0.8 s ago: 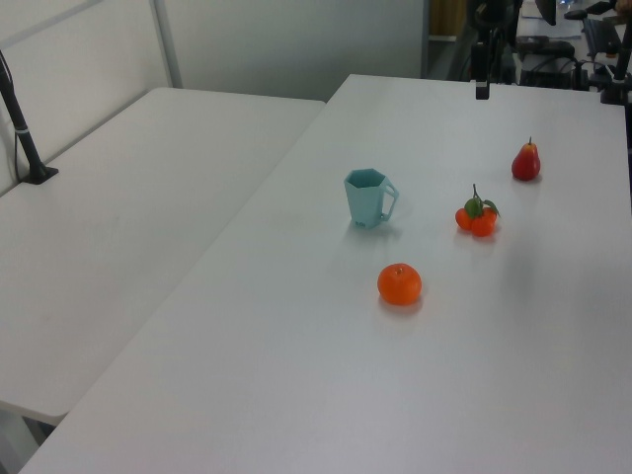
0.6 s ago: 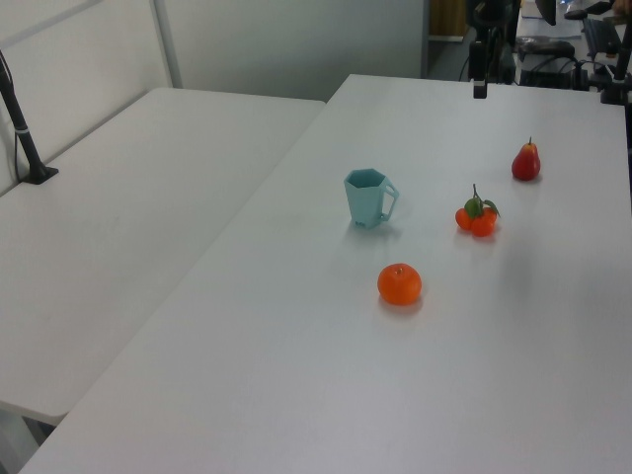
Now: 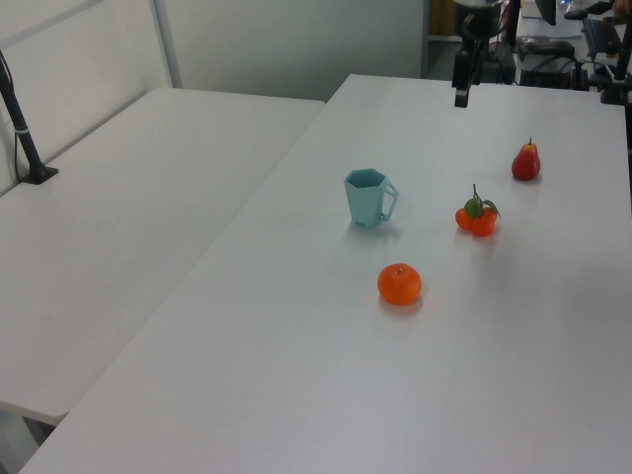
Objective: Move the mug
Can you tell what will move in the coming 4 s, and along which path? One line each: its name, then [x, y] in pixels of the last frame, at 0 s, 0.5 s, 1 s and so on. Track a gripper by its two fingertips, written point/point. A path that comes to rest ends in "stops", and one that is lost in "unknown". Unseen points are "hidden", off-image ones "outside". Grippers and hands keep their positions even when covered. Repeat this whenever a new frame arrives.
light blue hexagonal mug: [368, 198] [368, 198] [368, 198] [368, 198] [368, 195] [392, 194] [415, 222] stops
gripper: [472, 92]/[460, 113] [441, 143]/[430, 165] [410, 184]/[395, 205] [399, 201]/[389, 215] [392, 203]/[387, 210] [417, 200]/[413, 206] [443, 228]/[439, 236] [466, 211]/[455, 237] [479, 112]/[465, 138]

